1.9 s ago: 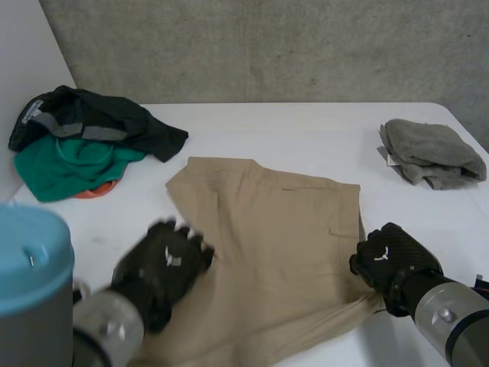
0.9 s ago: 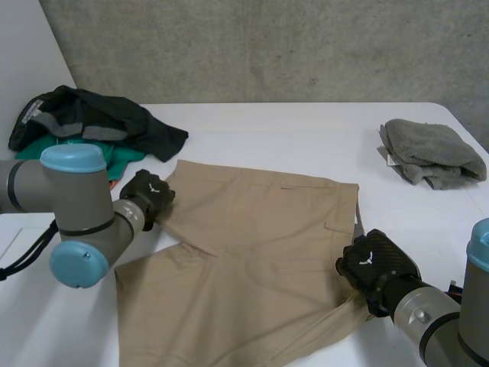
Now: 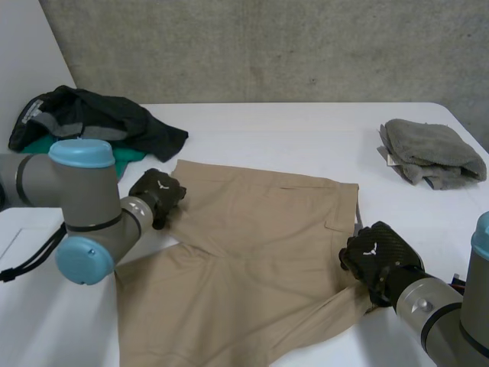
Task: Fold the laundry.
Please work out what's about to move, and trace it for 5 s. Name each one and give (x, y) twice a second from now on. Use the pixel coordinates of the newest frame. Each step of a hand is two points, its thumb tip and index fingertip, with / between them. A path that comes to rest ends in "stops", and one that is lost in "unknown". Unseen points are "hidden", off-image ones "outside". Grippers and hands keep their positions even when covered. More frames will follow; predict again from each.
tan shorts: (236, 265) (234, 258) (238, 251) (252, 228) (258, 200) (254, 200) (289, 208) (261, 228) (262, 227) (261, 227) (255, 213)
left robot hand: (167, 219)/(183, 192) (143, 219)/(168, 165) (160, 325)/(181, 306) (172, 203)/(187, 163) (197, 151)/(215, 108) (191, 194)/(212, 130) (181, 184)/(202, 112) (186, 154)/(203, 75) (218, 164)/(240, 87) (254, 183)/(291, 109) (267, 196)/(318, 125)
right robot hand: (361, 282)/(343, 262) (354, 256)/(336, 234) (352, 251)/(335, 228) (352, 209)/(335, 183) (342, 161)/(333, 112) (358, 229)/(345, 209) (301, 188)/(287, 167) (262, 206)/(224, 125) (296, 223)/(264, 151) (301, 250)/(272, 186) (280, 230)/(264, 186)

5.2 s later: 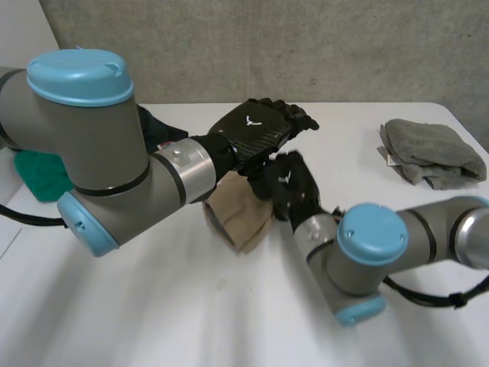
tan shorts: (252, 203) (413, 58) (442, 139) (449, 146) stops
dark navy shorts: (96, 122) (96, 122) (96, 122) (96, 122) (96, 122) (97, 122) (108, 122) (127, 120) (139, 113) (172, 132) (236, 189)
green towel: (73, 163) (73, 163) (73, 163) (73, 163) (73, 163) (73, 163) (80, 165) (88, 166) (90, 164) stops
left robot hand: (264, 195)/(316, 127) (259, 147)/(309, 61) (266, 168)/(318, 87) (253, 156)/(296, 75) (139, 92)/(138, 25) (81, 154)/(96, 126) (90, 124)/(102, 105) (113, 92)/(126, 71) (162, 88)/(176, 64) (192, 103)/(209, 69) (194, 148)/(216, 92)
right robot hand: (276, 205)/(268, 173) (443, 73)/(443, 46) (474, 143)/(468, 120) outside (366, 158)/(327, 91) (346, 234)/(302, 176) (345, 239)/(301, 181) (351, 231)/(309, 171) (368, 213)/(330, 151) (375, 216)/(342, 150) (368, 248)/(338, 181)

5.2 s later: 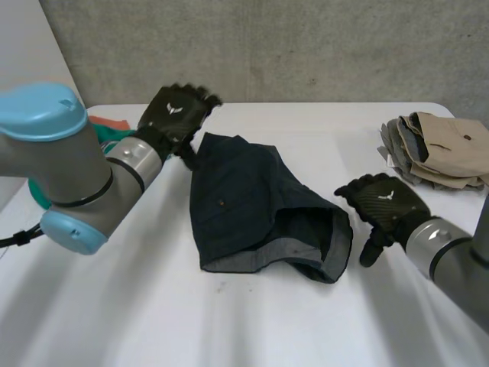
dark navy shorts: (261, 213) (266, 206) (270, 199) (267, 207) (266, 209) (247, 175) (223, 132) (232, 174) (243, 215) (248, 219) (258, 226)
left robot hand: (194, 166)/(219, 102) (213, 195)/(235, 144) (232, 225)/(251, 186) (184, 225)/(206, 161) (166, 231)/(179, 193) outside outside (161, 83)/(170, 11) (149, 196)/(162, 135) (148, 267)/(165, 216) (159, 259)/(178, 213)
right robot hand: (365, 261)/(337, 193) (338, 203)/(316, 155) (312, 145)/(296, 118) (355, 202)/(327, 144) (326, 272)/(306, 222) outside outside (319, 115)/(316, 44) (343, 204)/(326, 147) (365, 257)/(340, 213) (377, 249)/(352, 210)

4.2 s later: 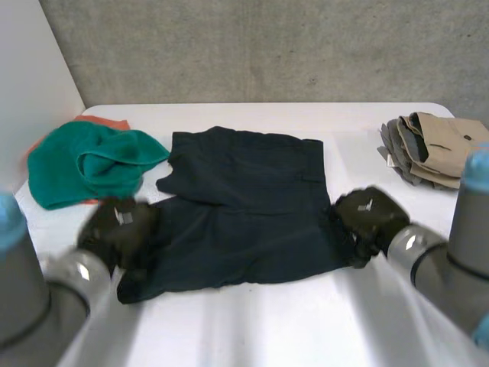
dark navy shorts: (242, 215) (252, 222) (262, 229) (271, 236) (271, 216) (279, 202) (303, 214) (271, 226) (271, 228) (271, 227) (277, 210)
left robot hand: (141, 271)/(157, 218) (152, 264)/(170, 215) (163, 256)/(184, 211) (174, 248)/(197, 208) (184, 206)/(203, 161) (189, 173)/(206, 123) (182, 180)/(202, 114) (191, 181)/(209, 106) (246, 218)/(263, 160) (246, 191)/(274, 113) (270, 195)/(323, 117)
right robot hand: (358, 262)/(332, 215) (370, 254)/(345, 212) (382, 245)/(357, 209) (393, 237)/(370, 206) (374, 234)/(355, 187) (371, 224)/(357, 171) (382, 204)/(368, 182) (232, 238)/(217, 211) (317, 226)/(290, 165) (324, 236)/(291, 175) (307, 242)/(282, 192)

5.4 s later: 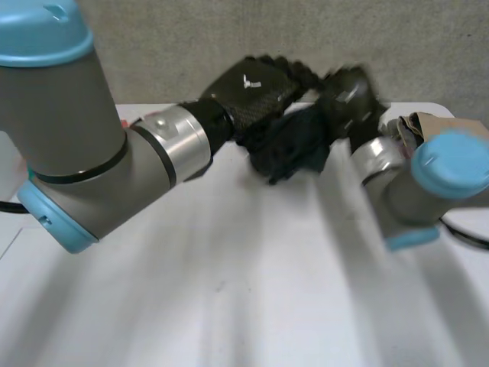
tan shorts: (449, 150) (446, 156) (447, 159) stops
dark navy shorts: (300, 139) (445, 126) stops
green towel: (91, 163) (91, 163) (91, 163) (91, 163) (101, 155) (270, 232) (264, 231) (257, 222) (247, 201) (237, 180) (246, 178)
left robot hand: (265, 160)/(321, 85) (267, 163)/(319, 77) (246, 128)/(290, 25) (81, 166)/(101, 96) (97, 134)/(109, 109) (253, 235)/(290, 180) (232, 240)/(255, 196) (217, 222)/(232, 187) (213, 173)/(226, 137) (208, 123)/(220, 88) (197, 110)/(208, 77)
right robot hand: (332, 132)/(318, 102) (483, 143)/(473, 116) (435, 97)/(421, 33) (315, 211)/(270, 150) (331, 240)/(287, 182) (364, 195)/(333, 125) (348, 218)/(324, 177) (330, 239)/(311, 209) (312, 257)/(293, 209) (294, 274)/(275, 210) (299, 264)/(279, 198)

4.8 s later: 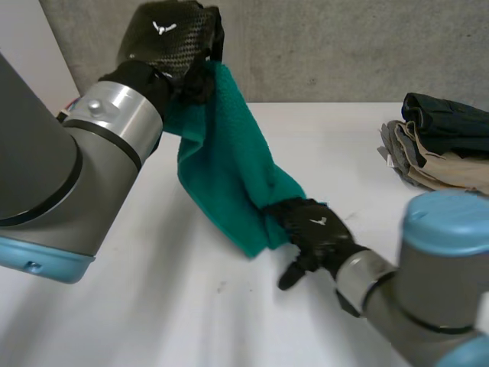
green towel: (231, 167) (267, 195) (303, 222) (303, 223) (295, 224) (293, 223) (298, 213) (304, 202) (241, 55) (241, 139) (242, 189)
left robot hand: (205, 93)/(217, 58) (186, 135)/(195, 106) (167, 176)/(173, 154) (173, 162)/(179, 142) (175, 170)/(182, 150) (174, 176)/(181, 156) (172, 174)/(178, 154) (168, 173)/(175, 152) (125, 73)/(129, 46) (128, 178)/(143, 139) (127, 240)/(149, 197)
right robot hand: (283, 284)/(264, 210) (323, 232)/(303, 180) (362, 181)/(342, 150) (379, 170)/(354, 120) (355, 308)/(319, 237) (344, 311)/(319, 263) (371, 228)/(351, 195) (405, 135)/(389, 112) (393, 70)/(384, 34) (387, 145)/(376, 113) (383, 193)/(370, 163)

